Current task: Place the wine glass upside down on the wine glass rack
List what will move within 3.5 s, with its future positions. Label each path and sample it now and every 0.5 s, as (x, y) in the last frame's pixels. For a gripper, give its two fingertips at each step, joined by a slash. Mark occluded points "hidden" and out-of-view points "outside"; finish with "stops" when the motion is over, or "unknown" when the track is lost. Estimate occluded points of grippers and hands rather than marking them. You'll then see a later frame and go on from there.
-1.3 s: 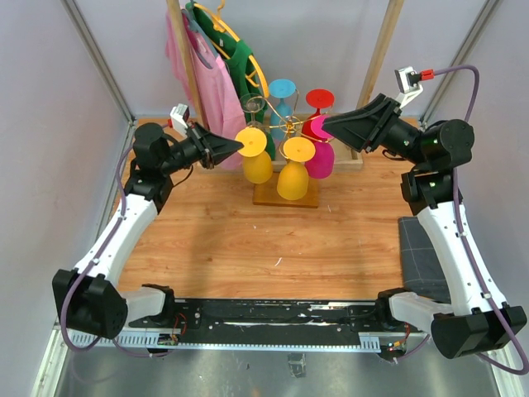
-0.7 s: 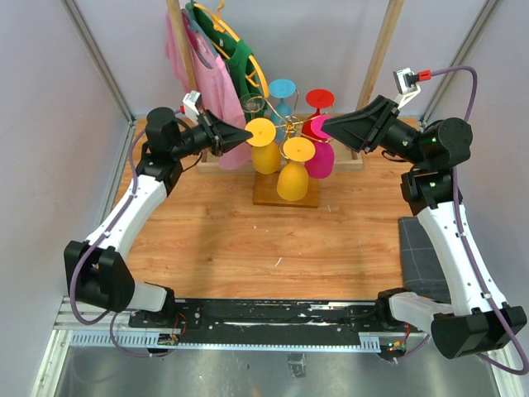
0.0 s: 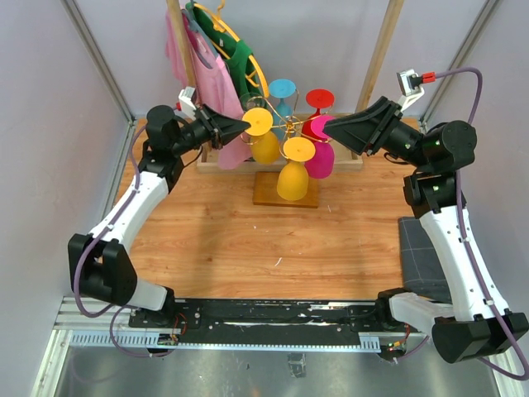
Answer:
yellow plastic wine glass: (262, 136) (248, 138) (249, 148) (250, 153) stops
robot's left gripper: (249, 124)/(249, 124) (235, 127)/(235, 127) (238, 137)/(238, 137) (239, 146)/(239, 144) (239, 151)/(240, 145) (229, 151)/(233, 144) (222, 156)/(232, 148) (221, 156)/(232, 148)
robot's right gripper: (325, 126)/(326, 122) (325, 126)/(326, 122) (325, 125)/(326, 121) (325, 124)/(326, 120) (324, 126)/(325, 122) (321, 134)/(327, 130) (320, 144)/(335, 143) (327, 143)/(347, 145)

